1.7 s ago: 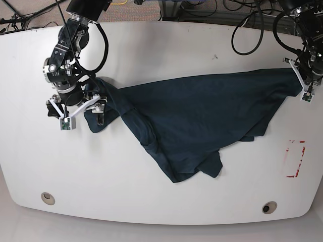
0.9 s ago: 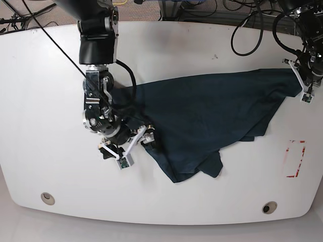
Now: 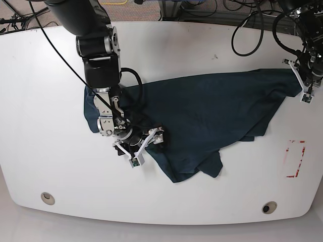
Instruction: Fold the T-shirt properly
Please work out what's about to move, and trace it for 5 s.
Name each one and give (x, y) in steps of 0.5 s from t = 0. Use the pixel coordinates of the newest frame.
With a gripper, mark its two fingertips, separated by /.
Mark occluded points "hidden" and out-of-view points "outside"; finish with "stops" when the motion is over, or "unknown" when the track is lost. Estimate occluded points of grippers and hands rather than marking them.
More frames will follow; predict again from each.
dark blue T-shirt: (191, 114) (185, 122) (180, 129) (174, 137) (183, 185) (198, 217) (191, 220) (181, 174) (175, 137) (175, 121) (175, 115)
robot's left gripper: (303, 86)/(302, 85) (303, 86)/(302, 86) (304, 96)/(303, 96) (297, 140)/(296, 139) (308, 201)/(308, 201) outside outside (300, 181)/(299, 181) (293, 114)/(292, 114) (291, 88)/(290, 88) (291, 84)/(290, 83)
robot's right gripper: (164, 147)/(140, 153) (150, 149)/(149, 150) (125, 165)/(124, 165) (96, 191)/(95, 191) (74, 236)/(73, 236) outside outside (58, 184)/(56, 185) (76, 126)/(75, 126) (81, 102)/(79, 102) (84, 91)/(82, 92)

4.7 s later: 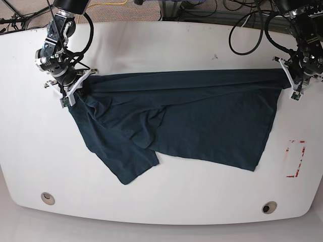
dark blue T-shirt: (175, 117) (175, 114) (177, 113) (179, 113) (178, 113) (178, 113) (177, 113) (177, 112) (176, 109) (173, 107) (171, 106)
robot's left gripper: (291, 83)/(291, 83) (291, 83)/(291, 83) (292, 82)/(291, 82) (292, 81)/(292, 81) (292, 81)/(292, 80) (293, 81)/(292, 80) (292, 82)/(291, 82) (293, 84)/(292, 84) (297, 89)/(296, 89) (297, 111)/(296, 111) (290, 120)/(290, 119)
robot's right gripper: (82, 96)/(81, 96) (86, 89)/(82, 90) (94, 91)/(77, 94) (105, 93)/(87, 99) (116, 94)/(98, 102) (113, 101)/(99, 107) (107, 91)/(106, 92) (107, 77)/(106, 77) (107, 66)/(107, 67) (107, 62)/(106, 62) (99, 61)/(99, 61)

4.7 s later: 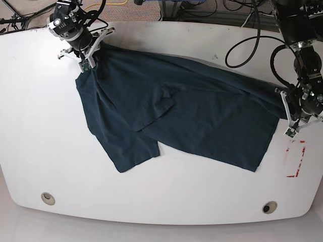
dark blue T-shirt: (171, 106) (171, 105) (169, 104) (169, 104) (168, 104) (168, 104) (168, 104) (168, 104) (168, 106) (175, 101) (178, 95)
robot's left gripper: (292, 117)/(291, 117) (289, 121)/(286, 120) (278, 125)/(274, 123) (283, 128)/(278, 125) (297, 140)/(284, 134) (304, 137)/(287, 130) (292, 105)/(275, 98) (284, 96)/(267, 89) (276, 98)/(271, 97) (281, 90)/(279, 89) (291, 68)/(289, 67)
robot's right gripper: (99, 61)/(99, 62) (99, 60)/(98, 61) (95, 59)/(95, 59) (94, 58)/(93, 58) (93, 61)/(92, 61) (93, 61)/(93, 61) (94, 63)/(93, 63) (94, 65)/(93, 65) (94, 64)/(93, 64) (89, 64)/(89, 65) (82, 66)/(81, 67)

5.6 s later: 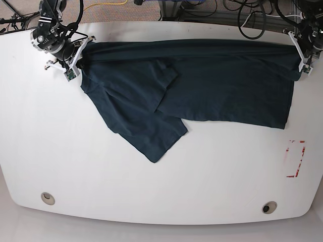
dark blue T-shirt: (182, 88) (180, 86) (179, 84) (178, 82) (178, 82) (178, 82) (178, 82) (178, 82) (178, 82) (177, 82) (177, 85)
robot's left gripper: (303, 56)/(301, 56) (313, 48)/(300, 42) (317, 49)/(299, 41) outside/(308, 47) (318, 63)/(300, 56) (315, 81)/(296, 76) (314, 98)/(295, 94) (314, 97)/(295, 94) (315, 98)/(295, 95) (304, 115)/(283, 111) (291, 118)/(271, 117)
robot's right gripper: (81, 68)/(81, 69) (78, 66)/(77, 66) (81, 61)/(76, 63) (92, 54)/(74, 63) (96, 64)/(77, 72) (112, 88)/(93, 97) (103, 112)/(84, 117) (107, 115)/(90, 118) (108, 117)/(99, 119) (104, 120)/(103, 120) (98, 129)/(97, 129)

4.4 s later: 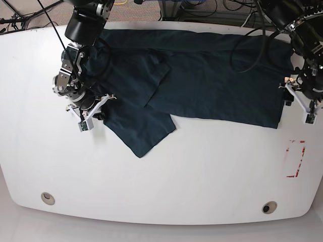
dark blue T-shirt: (178, 82) (177, 85) (177, 86) (177, 86) (177, 93) (178, 103) (177, 105) (177, 108) (177, 104) (177, 97) (178, 93)
robot's left gripper: (308, 112)/(288, 109) (295, 119)/(273, 117) (287, 120)/(267, 120) (279, 128)/(260, 127) (268, 127)/(267, 127) (276, 138)/(275, 138) (285, 149)/(284, 149) (281, 138)/(281, 138) (286, 127)/(285, 127) (289, 120)/(288, 120) (288, 110)/(288, 110)
robot's right gripper: (104, 119)/(103, 119) (99, 128)/(98, 128) (98, 130)/(97, 130) (103, 130)/(102, 130) (102, 134)/(101, 134) (93, 148)/(92, 149) (84, 153)/(83, 153) (83, 135)/(82, 135) (82, 118)/(81, 118) (83, 106)/(82, 107) (87, 94)/(86, 95)

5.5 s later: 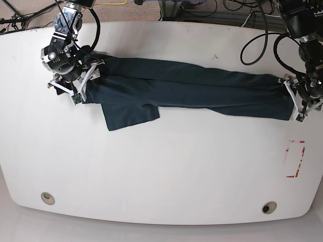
dark blue T-shirt: (179, 90) (179, 90) (180, 90) (178, 90) (172, 93) (175, 86) (176, 83) stops
robot's left gripper: (300, 108)/(283, 100) (311, 125)/(289, 115) (301, 106)/(283, 100) (291, 93)/(279, 89) (288, 88)/(276, 84) (290, 74)/(277, 70) (290, 70)/(277, 66) stops
robot's right gripper: (95, 86)/(76, 92) (96, 107)/(72, 111) (102, 94)/(99, 95) (91, 96)/(88, 96) (78, 106)/(74, 107) (82, 119)/(62, 124) (105, 128)/(86, 134) (115, 126)/(96, 131) (130, 125)/(111, 132) (131, 127)/(125, 130) (127, 133)/(127, 134)

